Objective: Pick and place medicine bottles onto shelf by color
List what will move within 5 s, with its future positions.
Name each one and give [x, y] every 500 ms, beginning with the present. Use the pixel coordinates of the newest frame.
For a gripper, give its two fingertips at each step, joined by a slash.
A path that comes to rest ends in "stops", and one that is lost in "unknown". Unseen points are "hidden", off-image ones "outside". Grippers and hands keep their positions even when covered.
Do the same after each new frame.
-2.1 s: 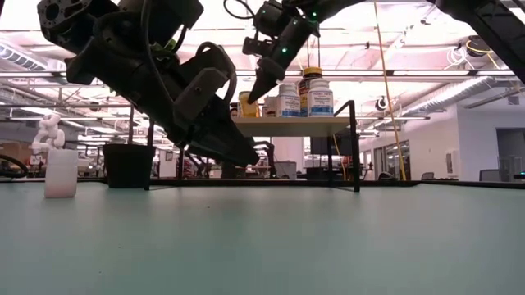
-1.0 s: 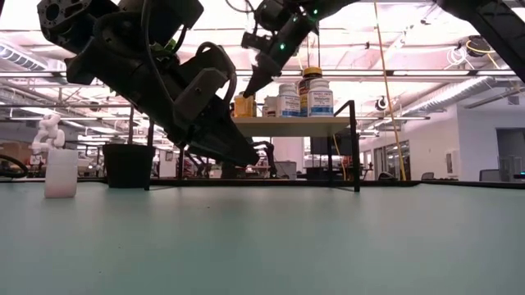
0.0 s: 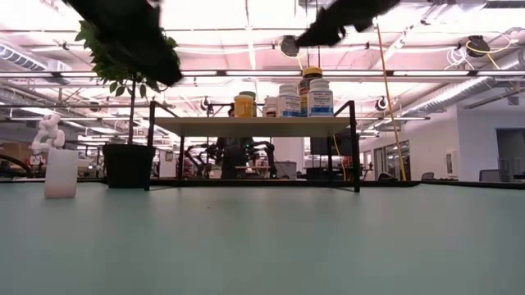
robot's left gripper: [179, 85]/[187, 81] [15, 37]/outside outside outside outside outside outside outside outside outside outside
robot's right gripper: [308, 26]/[295, 42] [360, 51]/[330, 74] [413, 51]/[365, 80] [407, 45]/[361, 76] [407, 39]/[362, 73] [407, 40]/[362, 73] [407, 39]/[362, 73] [407, 38]/[362, 72] [408, 42]/[363, 75] [408, 42]/[363, 75] [400, 23]/[355, 60]

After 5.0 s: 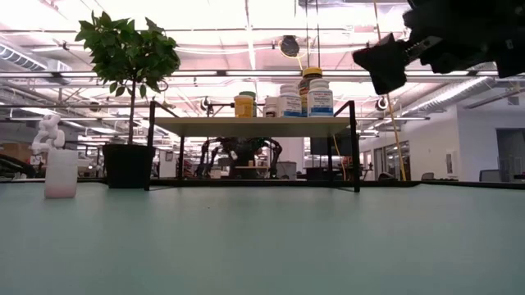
green-label multivitamin gummies bottle: hidden [135, 84] [244, 49] [279, 84] [301, 74] [306, 76] [301, 73] [297, 74] [282, 75] [258, 73] [245, 87]
robot's left gripper: outside [126, 54]/[115, 12] [235, 20]/outside [266, 44]/[248, 15] [287, 26]/outside [284, 45]/[274, 13] [281, 58]/[293, 22] [288, 35]/[300, 10] [263, 81]/[276, 70] [257, 52]/[270, 45] [241, 77]/[253, 71]
robot's right gripper: [400, 23]/[355, 60] [352, 42]/[306, 86] [346, 6]/[298, 64] [330, 14]/[283, 74] [338, 34]/[278, 107] [315, 74]/[274, 114] [285, 108]/[275, 118] [278, 85]/[276, 99] [284, 88]/[292, 95] [322, 78]/[324, 89] [337, 91]/[339, 104]

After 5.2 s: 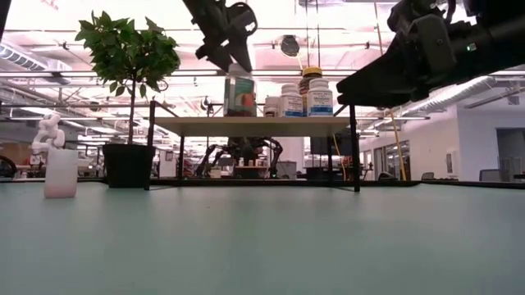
small translucent white bottle: [62, 174] [62, 174] [62, 174] [61, 174] [61, 174] [61, 174] [64, 174] [104, 132] [162, 80] [188, 95] [208, 107]
robot's left gripper: [239, 78]/[251, 74] [242, 82]/[257, 75] [222, 49]/[235, 39] [126, 103]/[141, 102] [54, 147]/[74, 156] [55, 165]/[69, 172] [61, 168]/[72, 174] [78, 156]/[87, 157] [169, 69]/[178, 64] [202, 87]/[211, 86] [204, 111]/[213, 109]
robot's right gripper: [336, 89]/[338, 102] [336, 89]/[338, 102] [336, 88]/[338, 103] [339, 87]/[337, 102] [337, 76]/[335, 96] [337, 76]/[335, 96] [337, 76]/[335, 96] [337, 76]/[335, 96] [337, 75]/[335, 97] [335, 80]/[334, 100] [335, 86]/[335, 104]

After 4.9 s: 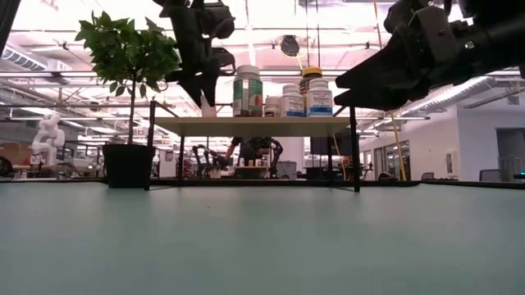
robot's left gripper: [204, 111]/[213, 109] [201, 113]/[216, 110] [196, 63]/[210, 58] [205, 38]/[217, 28] [187, 58]/[193, 51] [157, 68]/[156, 61] [160, 90]/[158, 85] [148, 91]/[147, 86] [133, 99]/[131, 94] [132, 91]/[128, 86] [135, 83]/[131, 77]
robot's right gripper: [335, 85]/[335, 103] [336, 86]/[335, 104] [341, 76]/[333, 100] outside/[346, 34] outside/[369, 8] outside/[399, 0] [393, 32]/[393, 32] [409, 35]/[409, 35] [415, 29]/[415, 29] [406, 29]/[406, 29] [407, 47]/[407, 47]

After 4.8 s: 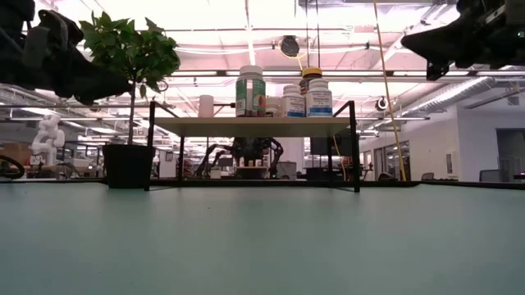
robot's right gripper: [403, 42]/[403, 42] [408, 63]/[407, 63] [408, 72]/[408, 72] stops

